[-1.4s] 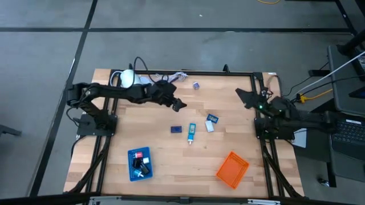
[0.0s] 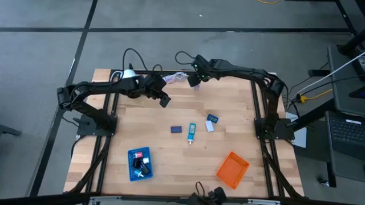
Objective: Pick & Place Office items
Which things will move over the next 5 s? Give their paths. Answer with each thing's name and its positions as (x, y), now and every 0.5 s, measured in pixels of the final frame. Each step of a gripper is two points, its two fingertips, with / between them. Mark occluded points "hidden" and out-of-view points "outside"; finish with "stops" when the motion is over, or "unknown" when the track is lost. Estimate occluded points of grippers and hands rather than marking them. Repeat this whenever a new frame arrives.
small purple and white bottle: (196, 86) hidden hidden hidden hidden (196, 86) (197, 86) (197, 85) hidden hidden (185, 78)
robot's left gripper: (166, 94)/(171, 99) (165, 93)/(170, 97) (166, 92)/(171, 96) (168, 93)/(172, 97) (168, 93)/(172, 97) (168, 93)/(172, 97) (168, 93)/(172, 97) (168, 93)/(172, 97) (168, 93)/(172, 97) (170, 90)/(174, 95) (174, 84)/(176, 91)
robot's right gripper: (195, 80)/(202, 78) (196, 84)/(203, 81) (195, 83)/(201, 81) (194, 89)/(201, 87) (191, 84)/(198, 82) (191, 86)/(197, 84) (194, 87)/(200, 85) (194, 88)/(200, 87) (195, 88)/(198, 87) (188, 80)/(192, 80) (185, 79)/(187, 78)

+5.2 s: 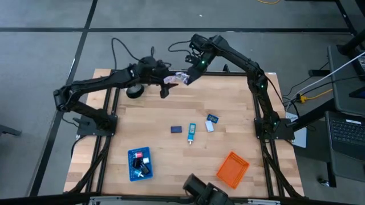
small purple and white bottle: (186, 80) (184, 85) (181, 89) (179, 93) (175, 96) (175, 99) (172, 96) (169, 93) hidden hidden hidden
robot's left gripper: (176, 76)/(178, 84) (175, 80)/(173, 90) (176, 80)/(174, 91) (179, 86)/(176, 97) (181, 95)/(177, 105) (180, 97)/(178, 103) (178, 98)/(176, 103) (164, 90)/(164, 95) (150, 123)/(151, 127) (141, 150)/(142, 153) (137, 155)/(140, 161)
robot's right gripper: (188, 84)/(189, 83) (185, 85)/(184, 85) (184, 91)/(183, 91) (182, 99)/(180, 99) (179, 98)/(177, 98) (179, 100)/(177, 100) (178, 96)/(177, 95) (184, 78)/(188, 73) (186, 76)/(190, 71) (185, 73)/(189, 67) (184, 72)/(188, 66)

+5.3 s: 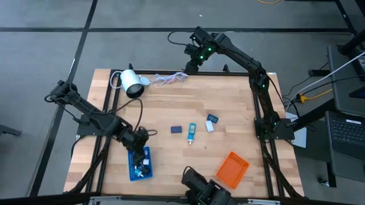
robot's left gripper: (140, 150)/(143, 157) (158, 107)/(161, 113) (164, 83)/(168, 88) (162, 78)/(166, 84) (159, 82)/(162, 87) (164, 89)/(165, 95) (171, 106)/(170, 113) (181, 113)/(184, 119) (183, 120)/(187, 126) (185, 115)/(192, 119) (187, 135)/(195, 135)
robot's right gripper: (184, 73)/(188, 66) (182, 76)/(185, 71) (197, 82)/(203, 76) (193, 99)/(202, 92) (192, 130)/(202, 125) (181, 127)/(192, 123) (202, 106)/(213, 108) (212, 101)/(223, 101) (231, 90)/(240, 87) (247, 90)/(255, 81) (263, 89)/(266, 76)

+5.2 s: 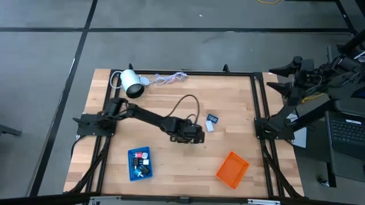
robot's left gripper: (189, 141)/(197, 141) (191, 136)/(199, 136) (187, 142)/(195, 142) (188, 136)/(196, 136) (187, 139)/(195, 140) (188, 140)/(192, 140) (200, 132)/(205, 133) (185, 140)/(189, 141) (161, 160)/(165, 161) (146, 164)/(150, 167) (141, 162)/(146, 165)
robot's right gripper: (267, 84)/(270, 72) (269, 84)/(270, 71) (270, 82)/(271, 70) (271, 83)/(272, 70) (271, 81)/(272, 69) (271, 80)/(272, 68) (271, 79)/(273, 67) (271, 76)/(273, 65) (272, 71)/(275, 61) (274, 67)/(277, 58) (274, 65)/(278, 56)

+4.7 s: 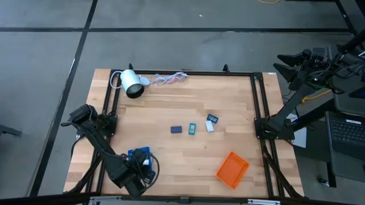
robot's left gripper: (141, 165)/(146, 167) (142, 160)/(149, 164) (156, 134)/(164, 137) (164, 92)/(172, 95) (184, 83)/(191, 89) (195, 99)/(201, 104) (191, 93)/(196, 98) (156, 89)/(160, 91) (151, 90)/(155, 93) (152, 92)/(156, 95) (156, 99)/(158, 104)
robot's right gripper: (274, 65)/(278, 56) (275, 64)/(279, 55) (275, 67)/(276, 59) (260, 87)/(264, 76) (237, 91)/(245, 83) (217, 114)/(223, 108) (215, 121)/(223, 117) (210, 123)/(218, 120) (201, 124)/(209, 122) (205, 126)/(214, 124) (206, 124)/(216, 124)

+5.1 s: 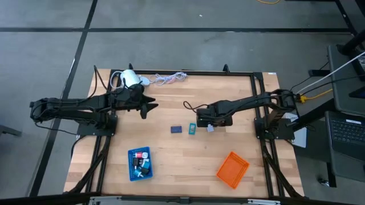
small white box: (209, 126) (209, 126) (206, 126) (203, 125) hidden hidden hidden hidden hidden (231, 170) (231, 170)
robot's right gripper: (206, 125)/(216, 125) (206, 128)/(215, 127) (206, 129)/(214, 128) (205, 129)/(210, 128) (177, 111)/(182, 110) (192, 149)/(197, 147) (220, 178)/(227, 177) (223, 176)/(230, 175) (220, 175)/(230, 175) (196, 140)/(204, 140) (202, 123)/(207, 117)

